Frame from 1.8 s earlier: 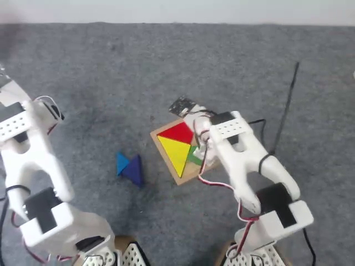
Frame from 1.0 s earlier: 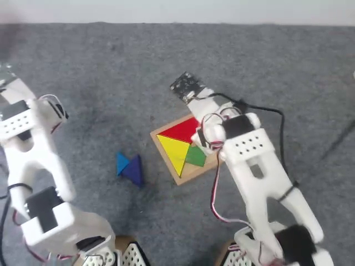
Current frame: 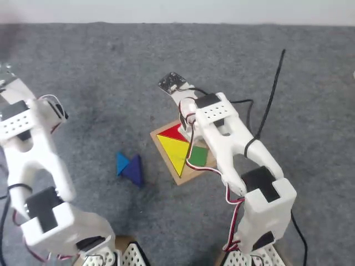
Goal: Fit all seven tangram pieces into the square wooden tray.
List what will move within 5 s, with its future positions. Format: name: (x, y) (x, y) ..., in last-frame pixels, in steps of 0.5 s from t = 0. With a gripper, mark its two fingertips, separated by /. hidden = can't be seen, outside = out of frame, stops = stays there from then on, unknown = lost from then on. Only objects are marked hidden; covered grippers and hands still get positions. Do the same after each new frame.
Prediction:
right gripper: (192, 140)/(199, 136) (193, 147)/(200, 142) (194, 151)/(201, 147) (190, 154)/(196, 149) (199, 148)/(206, 144) (204, 145)/(211, 140) (208, 140)/(215, 136) (207, 131)/(214, 127) (196, 139)/(202, 135) (192, 143)/(198, 138) (189, 147)/(196, 143)

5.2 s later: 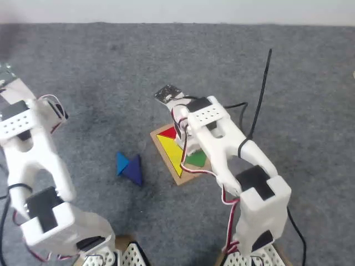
right gripper: (188, 149)/(195, 145) (188, 142)/(195, 138) (193, 136)/(200, 132) (189, 149)/(196, 144) (195, 140)/(202, 135) (192, 145)/(199, 141) (197, 145)/(204, 140) (201, 146)/(208, 142) (202, 154)/(208, 149) (221, 142)/(228, 138) (226, 139)/(233, 136)

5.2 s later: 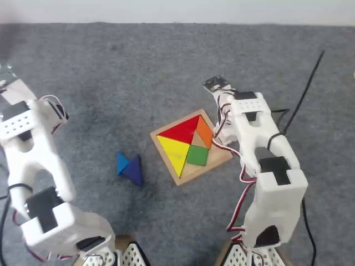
square wooden tray: (191, 146) (182, 152) (178, 155) stops
large red triangle: (182, 131) (178, 136) stops
large yellow triangle: (175, 153) (165, 154) (160, 154) stops
green square: (197, 156) (184, 162) (178, 165) stops
orange parallelogram: (205, 132) (198, 142) (196, 146) stops
small light blue triangle: (122, 163) (122, 163) (122, 163) (122, 163) (122, 163) hidden (106, 168) (104, 169) (104, 167) hidden (106, 147)
dark blue triangle: (134, 171) (134, 171) (134, 171) (134, 171) (134, 171) (129, 191) stops
left gripper: (59, 121)/(66, 117) (61, 124)/(68, 120) (58, 125)/(67, 122) (82, 136)/(94, 136) (125, 158)/(140, 162) (125, 176)/(142, 182) (103, 161)/(117, 162) (97, 170)/(117, 170) (98, 172)/(121, 175) (100, 166)/(117, 168) (98, 150)/(111, 150)
right gripper: (224, 141)/(230, 138) (215, 150)/(222, 146) (215, 160)/(236, 142) (234, 169)/(273, 143) (256, 173)/(303, 157) (255, 172)/(302, 154) (255, 171)/(301, 153) (255, 171)/(301, 153) (255, 171)/(301, 153) (255, 171)/(301, 153) (251, 173)/(297, 153)

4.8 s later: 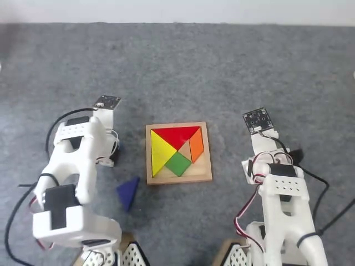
left gripper: (102, 162)/(114, 163) (95, 141)/(109, 140) (94, 146)/(111, 146) (96, 152)/(114, 153) (98, 152)/(112, 154) (107, 155)/(117, 156) (126, 161)/(136, 165) (146, 168)/(154, 173) (156, 172)/(165, 178) (154, 173)/(163, 178) (151, 172)/(159, 177)
right gripper: (255, 171)/(301, 153) (248, 174)/(293, 152) stops

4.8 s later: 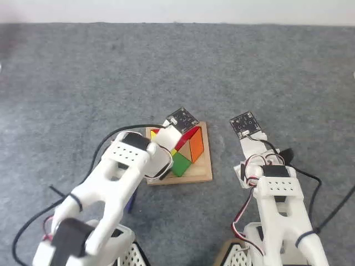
square wooden tray: (179, 154) (179, 154) (179, 154) (179, 154) (179, 154) (179, 154) (179, 154) (179, 154) (177, 146) (176, 137) (175, 132)
large red triangle: (176, 136) (176, 136) (176, 136) (176, 136) (176, 136) (176, 136) (176, 136) (176, 136) (174, 129) (171, 121) (170, 115)
large yellow triangle: (161, 153) (161, 153) (161, 153) (161, 153) (161, 153) (161, 153) (161, 153) (161, 153) (160, 147) (158, 139) (158, 134)
green square: (179, 164) (179, 164) (179, 164) (179, 164) (179, 164) (179, 164) (179, 164) hidden hidden hidden (177, 141)
orange parallelogram: (196, 145) (196, 145) (196, 145) (196, 145) (196, 145) (196, 145) (196, 145) (196, 145) (195, 137) (192, 127) (191, 121)
small light blue triangle: hidden hidden hidden (160, 167) (161, 168) (165, 172) (166, 173) (166, 173) (166, 166) (167, 157) (168, 151)
left gripper: (153, 173)/(161, 178) (148, 171)/(157, 175) (144, 168)/(152, 172) (142, 167)/(148, 171) (142, 168)/(149, 171) (146, 168)/(152, 172) (123, 149)/(130, 150) (106, 143)/(113, 142) (103, 142)/(110, 141) (103, 142)/(110, 141) (104, 150)/(115, 151)
right gripper: (247, 175)/(291, 151) (247, 175)/(291, 151) (247, 175)/(291, 151) (247, 175)/(291, 151) (247, 175)/(291, 151) (247, 175)/(291, 151) (229, 168)/(269, 135) (197, 192)/(224, 150) (189, 184)/(213, 142) (187, 166)/(212, 126) (195, 156)/(224, 119)

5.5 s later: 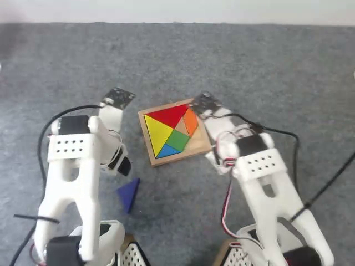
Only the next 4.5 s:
dark blue triangle: (129, 193) (129, 193) (129, 193) (129, 195) (131, 195) (133, 191) (145, 187) (160, 183) (165, 181) (165, 180)
left gripper: (106, 170)/(126, 175) (116, 184)/(136, 193) (118, 191)/(143, 201) (115, 191)/(142, 201) (120, 195)/(140, 203) (125, 188)/(140, 195) (141, 183)/(153, 190) (158, 179)/(169, 184) (166, 176)/(176, 181) (166, 175)/(176, 180)
right gripper: (218, 161)/(257, 127) (224, 170)/(262, 137) (228, 176)/(266, 143) stops

